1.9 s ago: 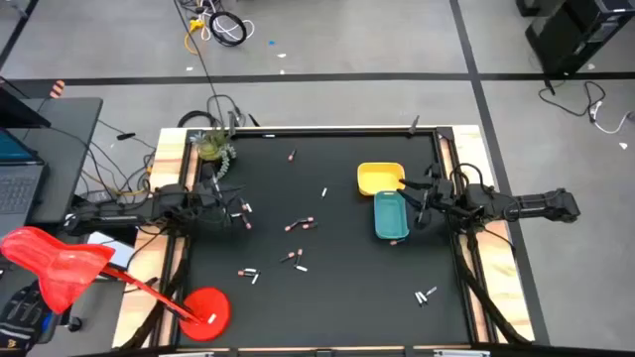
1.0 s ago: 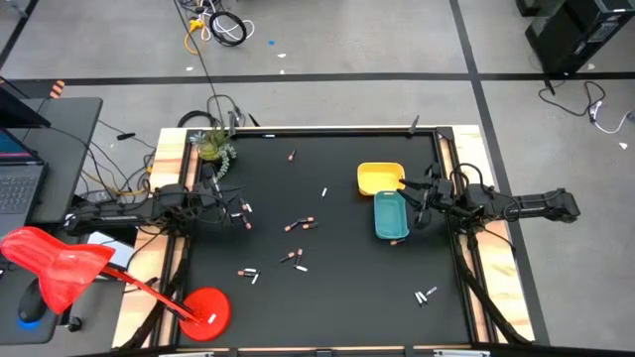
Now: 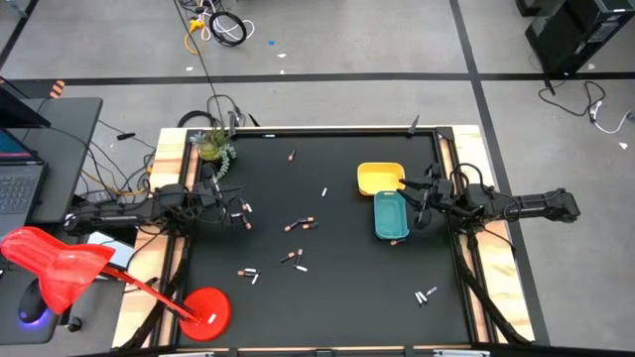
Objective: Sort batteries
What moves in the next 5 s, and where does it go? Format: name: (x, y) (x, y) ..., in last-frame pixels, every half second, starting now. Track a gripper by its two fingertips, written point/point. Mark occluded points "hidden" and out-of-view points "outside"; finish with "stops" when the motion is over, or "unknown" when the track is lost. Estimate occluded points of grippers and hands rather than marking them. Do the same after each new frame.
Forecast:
left gripper: (245, 185)/(238, 194) (245, 185)/(238, 194) (245, 184)/(240, 190) (241, 183)/(239, 187) (237, 178)/(237, 182) (236, 176)/(236, 179) (240, 175)/(243, 182) (254, 173)/(257, 182) (263, 177)/(266, 185) stops
right gripper: (399, 180)/(397, 190) (399, 180)/(397, 190) (400, 179)/(398, 189) (404, 187)/(403, 197) (397, 193)/(397, 203) (382, 216)/(385, 223) (357, 213)/(360, 225) (328, 217)/(332, 230) (310, 219)/(314, 234) stops

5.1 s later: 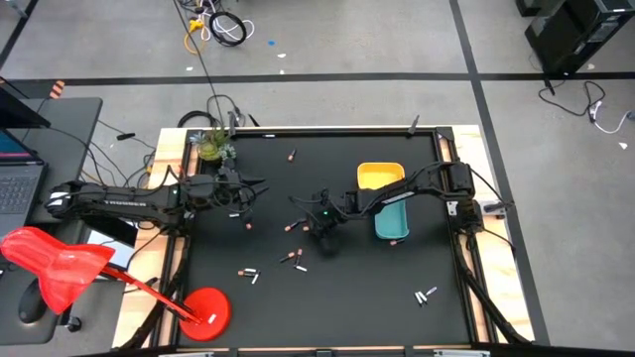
black and copper battery: (311, 227) (319, 219) hidden hidden (392, 222) (392, 222) (393, 221) (393, 220) (393, 220) hidden hidden
black and copper battery: (306, 220) (306, 220) (306, 220) (306, 219) (306, 219) (306, 219) (306, 219) (306, 219) (336, 218) hidden hidden
black and copper battery: (398, 241) (398, 241) (398, 241) (398, 245) (400, 251) stops
right gripper: (311, 224)/(313, 230) (318, 216)/(320, 222) (357, 213)/(359, 219) (386, 216)/(388, 223) (361, 217)/(364, 227) (323, 216)/(326, 227) (307, 215)/(310, 225) (306, 215)/(308, 223) (335, 215)/(337, 221) (376, 213)/(378, 221) (370, 202)/(371, 212)

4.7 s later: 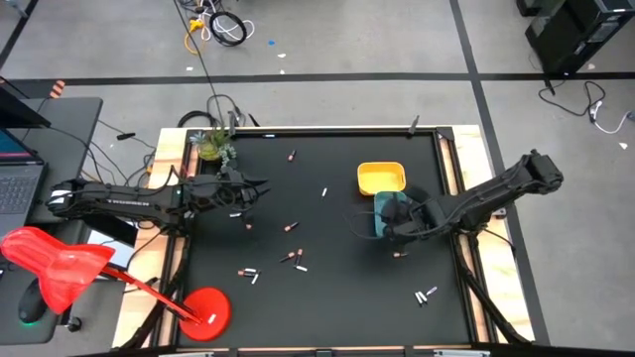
left gripper: (269, 179)/(271, 188) (269, 179)/(271, 188) (269, 178)/(271, 187) (265, 175)/(267, 182) (281, 163)/(279, 178) (297, 154)/(291, 164) (299, 154)/(287, 161) (298, 153)/(286, 160) (298, 155)/(286, 160) stops
right gripper: (390, 212)/(392, 222) (357, 195)/(357, 205) (323, 178)/(321, 188) (297, 158)/(294, 168) (316, 157)/(312, 167) (335, 169)/(332, 179) (335, 173)/(333, 183) (333, 174)/(332, 185) (333, 178)/(332, 190) (333, 182)/(332, 194) (336, 183)/(335, 196)

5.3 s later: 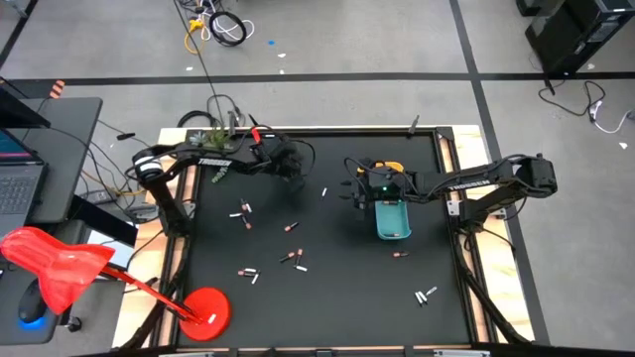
left gripper: (297, 159)/(291, 162) (298, 151)/(293, 154) (290, 137)/(286, 140) (290, 135)/(286, 138) (295, 138)/(291, 141) (298, 146)/(294, 149) (306, 161)/(302, 164) (320, 171)/(317, 174) (333, 179)/(330, 182) (337, 181)/(334, 184) (338, 180)/(334, 186)

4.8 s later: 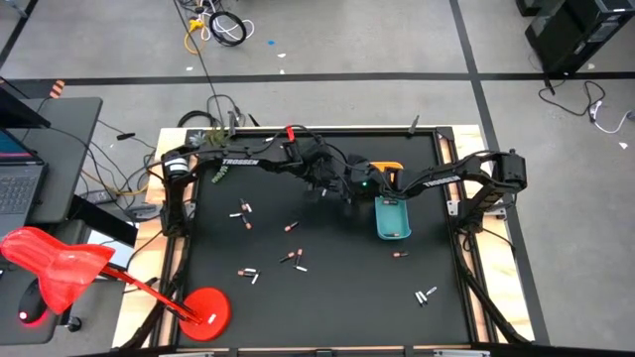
left gripper: (338, 181)/(335, 184) (337, 178)/(331, 188) (327, 178)/(320, 188) (316, 178)/(309, 188) (304, 173)/(296, 183) (287, 147)/(276, 155) (278, 138)/(267, 145) (274, 135)/(264, 142) (274, 136)/(265, 143) stops
right gripper: (334, 181)/(333, 187) (335, 182)/(334, 187) (353, 195)/(353, 201) (370, 207)/(371, 214) (378, 213)/(379, 222) (347, 190)/(346, 205) (338, 191)/(336, 205) stops

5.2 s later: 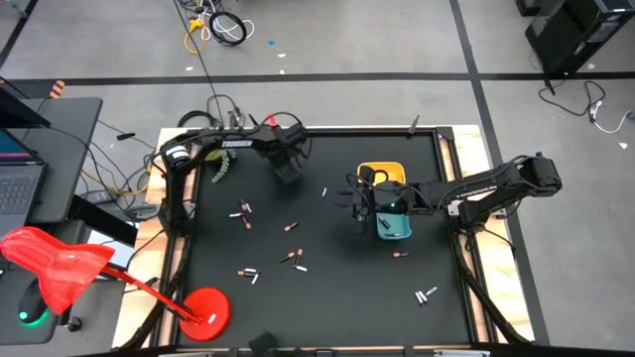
left gripper: (277, 142)/(272, 147) (287, 145)/(283, 149) (290, 141)/(286, 145) (293, 145)/(289, 149) (299, 153)/(295, 156) (308, 165)/(304, 169) (316, 178)/(313, 181) (329, 185)/(326, 189) stops
right gripper: (335, 192)/(334, 205) (334, 194)/(333, 206) (334, 195)/(334, 208) (334, 196)/(334, 209) (334, 194)/(334, 207) (334, 189)/(333, 201) (333, 183)/(332, 195) (330, 184)/(328, 196) (331, 184)/(329, 194) stops

